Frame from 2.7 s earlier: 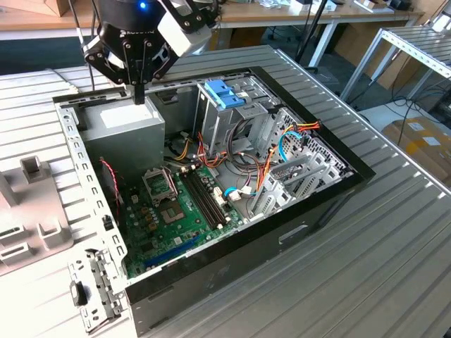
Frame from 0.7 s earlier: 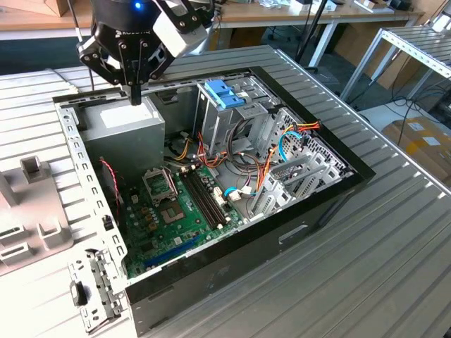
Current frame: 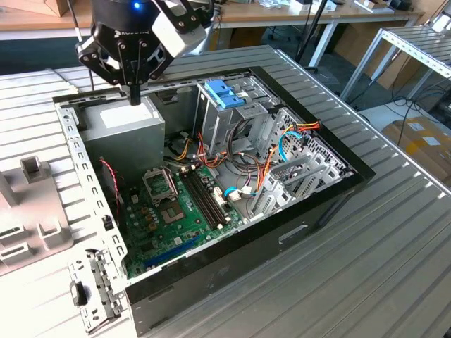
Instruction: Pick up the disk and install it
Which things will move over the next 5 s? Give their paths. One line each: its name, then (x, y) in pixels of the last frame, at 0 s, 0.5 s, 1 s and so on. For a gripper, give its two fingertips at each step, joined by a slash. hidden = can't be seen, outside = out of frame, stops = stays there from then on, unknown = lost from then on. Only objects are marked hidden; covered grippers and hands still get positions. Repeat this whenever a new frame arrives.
gripper: (138, 106)/(138, 106) (138, 106)/(137, 106) (137, 106)/(136, 106) (136, 107)/(135, 107) (135, 107)/(135, 107) (134, 107)/(134, 107) (133, 107)/(132, 107) (132, 108)/(131, 108) (129, 108)/(129, 108) (127, 109)/(127, 109) (125, 109)/(125, 109)

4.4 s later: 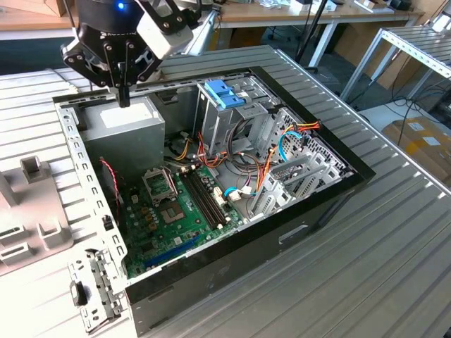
gripper: (128, 109)/(127, 109) (125, 109)/(125, 109) (124, 109)/(124, 109) (123, 110)/(122, 110) (121, 110)/(120, 110) (118, 111)/(118, 111) (116, 111)/(116, 111) (115, 111)/(115, 112) (114, 112)/(113, 112) stops

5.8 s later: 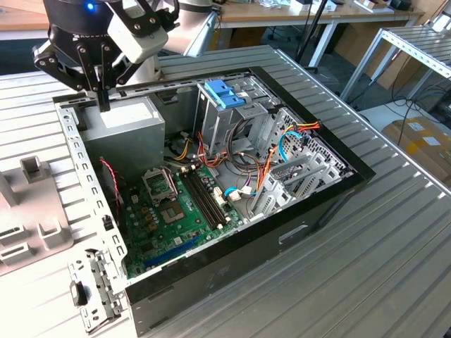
gripper: (108, 113)/(108, 113) (107, 113)/(107, 113) (105, 114)/(105, 114) (104, 114)/(103, 114) (102, 114)/(102, 115) (101, 115)/(100, 115) (99, 115)/(99, 115) (97, 116)/(97, 116) (96, 116)/(96, 116) stops

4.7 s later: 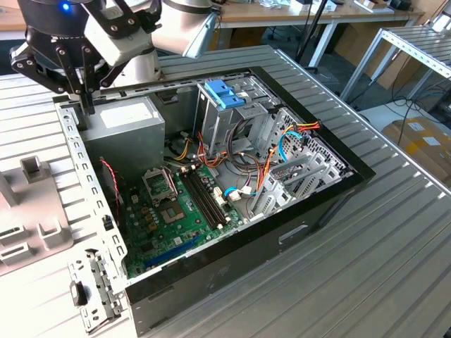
gripper: (94, 116)/(93, 117) (92, 117)/(92, 117) (91, 117)/(90, 117) (89, 117)/(89, 118) (89, 118)/(88, 118) (88, 118)/(87, 118) (87, 118)/(86, 118) (86, 118)/(85, 118) stops

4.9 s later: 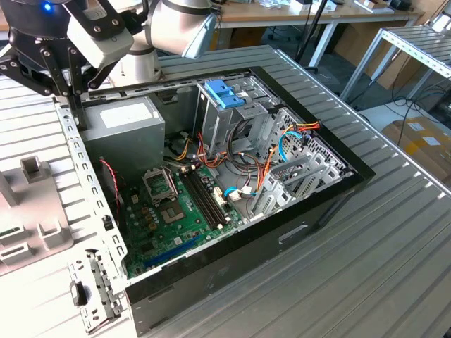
gripper: (83, 119)/(83, 119) (82, 119)/(81, 119) (81, 119)/(80, 120) (79, 120)/(78, 120) (77, 120)/(76, 121) (75, 121)/(74, 121) (73, 121)/(73, 121) (70, 122)/(69, 122) (66, 123)/(65, 123) stops

